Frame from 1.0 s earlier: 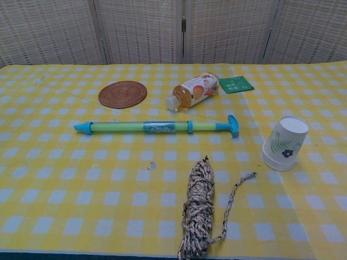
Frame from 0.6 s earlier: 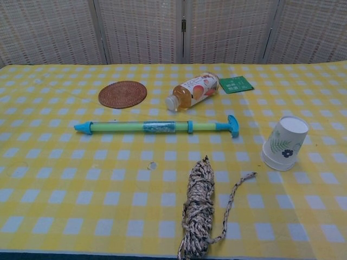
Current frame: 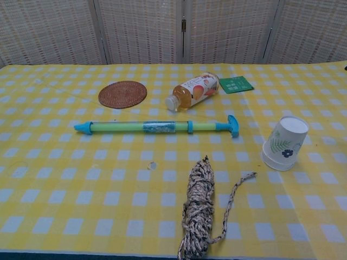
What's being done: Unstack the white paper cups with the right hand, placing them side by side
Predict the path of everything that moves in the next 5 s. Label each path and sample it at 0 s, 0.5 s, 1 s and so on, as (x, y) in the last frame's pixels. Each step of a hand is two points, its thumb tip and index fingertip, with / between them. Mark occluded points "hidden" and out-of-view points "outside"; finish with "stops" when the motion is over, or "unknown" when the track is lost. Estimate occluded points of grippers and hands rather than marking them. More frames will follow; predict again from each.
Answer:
white paper cup with fern print: (285, 141) (285, 141) (285, 141) (285, 139) (287, 132) (290, 97) (259, 117) (246, 135) (243, 143) (246, 144) (247, 145)
black and silver robot hand: (346, 108)/(345, 68) (317, 138)/(284, 98) (303, 137)/(272, 112) (300, 136)/(273, 117) (301, 129)/(277, 113) (309, 91)/(280, 74) (275, 112)/(249, 97) (258, 131)/(235, 117) (254, 139)/(232, 126) (259, 137)/(232, 119) (282, 117)/(250, 88)

